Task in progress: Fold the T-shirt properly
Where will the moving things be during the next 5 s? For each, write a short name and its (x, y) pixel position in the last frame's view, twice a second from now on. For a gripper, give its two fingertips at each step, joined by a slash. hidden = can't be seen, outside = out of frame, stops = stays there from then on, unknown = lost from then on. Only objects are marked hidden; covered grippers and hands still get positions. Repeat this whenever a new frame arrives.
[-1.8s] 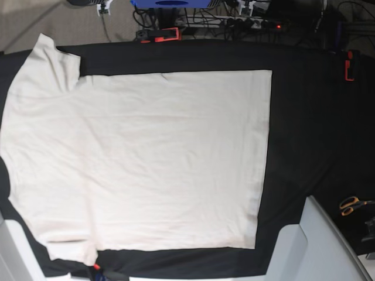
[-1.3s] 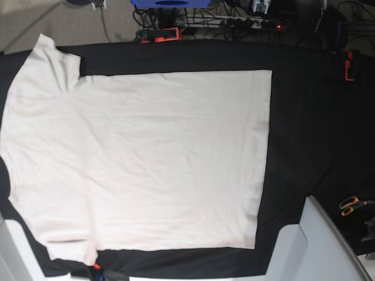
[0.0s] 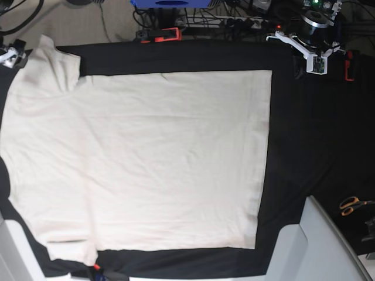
robot's left gripper: (298, 76)/(298, 76) (323, 76)/(317, 76) (323, 75)/(317, 75) (300, 77)/(295, 78) (288, 66)/(284, 67) (287, 64)/(283, 64) (298, 67)/(285, 70) (281, 75)/(272, 80) (267, 82)/(257, 87) (264, 81)/(259, 83) (263, 83)/(263, 83)
robot's right gripper: (20, 69)/(4, 62) (32, 71)/(18, 63) (34, 73)/(21, 63) (32, 65)/(31, 64) (32, 64)/(31, 64) stops

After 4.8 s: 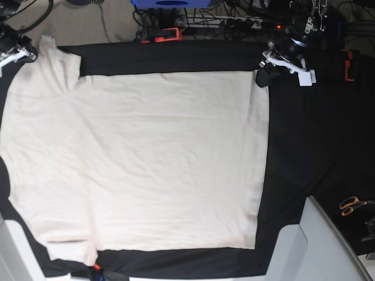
white T-shirt: (132, 157) (132, 158) (132, 162) (130, 171) (130, 179) (133, 185) stops
robot's left gripper: (262, 83)/(262, 83) (270, 84)/(270, 84) (271, 107)/(270, 108) (253, 126)/(253, 126) (261, 151)/(260, 151) (276, 164)/(275, 164) (277, 169)/(276, 169) (265, 173)/(264, 173) (269, 171)/(268, 171) (271, 176)/(270, 176) (285, 189)/(266, 192)
robot's right gripper: (31, 61)/(31, 61) (23, 66)/(23, 66) (10, 100)/(10, 100) (7, 136)/(6, 136) (14, 145)/(14, 145) (9, 155)/(9, 155) (19, 171)/(19, 171) (31, 173)/(30, 173) (44, 183)/(43, 183) (46, 186)/(46, 186) (54, 191)/(38, 189)

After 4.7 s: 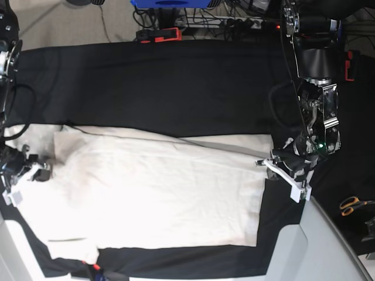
white T-shirt: (134, 187) (134, 187) (134, 187) (134, 187) (134, 187) (134, 187) (134, 187) (134, 187) (134, 187) (134, 187) (136, 178)
robot's left gripper: (271, 176)/(270, 177) (301, 201)/(268, 205) (292, 145)/(287, 145) (290, 132)/(289, 132) (290, 126)/(283, 126) (277, 121)/(256, 130) (264, 134)/(249, 144) (261, 141)/(247, 151) (265, 141)/(251, 152) (259, 143)/(259, 144) (266, 132)/(265, 133)
robot's right gripper: (47, 183)/(47, 183) (32, 208)/(14, 203) (21, 144)/(11, 129) (18, 146)/(14, 129) (15, 140)/(15, 139) (17, 136)/(17, 135) (18, 135)/(17, 135) (18, 135)/(18, 135) (18, 135)/(18, 135) (18, 135)/(18, 135) (12, 134)/(12, 133)

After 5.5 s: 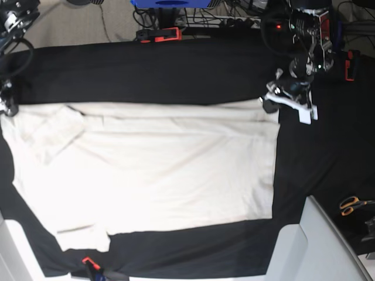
white T-shirt: (139, 167) (141, 152) (143, 137) (144, 130) (144, 128) (147, 127) stops
robot's left gripper: (269, 112)/(268, 113) (277, 92)/(276, 92) (281, 77)/(280, 77) (281, 74)/(280, 75) (280, 69)/(279, 69) (280, 66)/(279, 67) (294, 62)/(280, 67) (347, 55)/(329, 71) (343, 127)/(318, 136) (326, 124)/(297, 123) (322, 125)/(293, 124)
robot's right gripper: (11, 119)/(11, 118) (15, 100)/(14, 99) (13, 78)/(13, 78) (13, 76)/(13, 75) (13, 76)/(13, 76) (14, 77)/(12, 76) (18, 81)/(7, 72) (3, 78)/outside (7, 168)/outside (23, 164)/(5, 157) (36, 159)/(18, 156)

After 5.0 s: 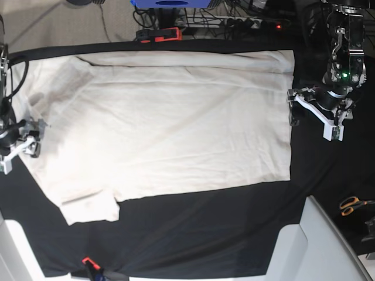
robot's left gripper: (322, 125)/(293, 124) (322, 123)/(293, 122) (322, 121)/(293, 120) (321, 120)/(292, 119) (320, 122)/(291, 120) (320, 122)/(291, 121) (320, 122)/(292, 121) (322, 122)/(293, 121) (322, 120)/(293, 119) (322, 120)/(293, 119) (323, 134)/(295, 136)
robot's right gripper: (36, 159)/(18, 156) (27, 166)/(8, 165) (28, 159)/(26, 159) (25, 155)/(24, 155) (25, 153)/(23, 153) (33, 137)/(32, 137) (38, 178)/(19, 177) (47, 177)/(32, 173) (58, 171)/(43, 167) (53, 171)/(50, 170) (48, 169)/(47, 169)

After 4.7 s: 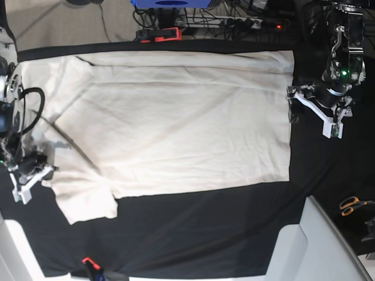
robot's left gripper: (322, 122)/(293, 121) (320, 145)/(293, 149) (300, 158)/(272, 169) (294, 170)/(264, 177) (278, 177)/(248, 183) (275, 177)/(257, 181) (270, 179)/(270, 180) (276, 197)/(275, 197) (280, 192)/(279, 192) (283, 195)/(282, 195) (278, 190)/(277, 190)
robot's right gripper: (50, 179)/(49, 179) (50, 169)/(49, 169) (53, 170)/(52, 170) (53, 169)/(52, 169) (52, 169)/(51, 169) (52, 169)/(51, 169) (52, 174)/(51, 174) (49, 193)/(48, 193) (48, 193)/(47, 193) (43, 195)/(42, 195) (40, 188)/(39, 188)

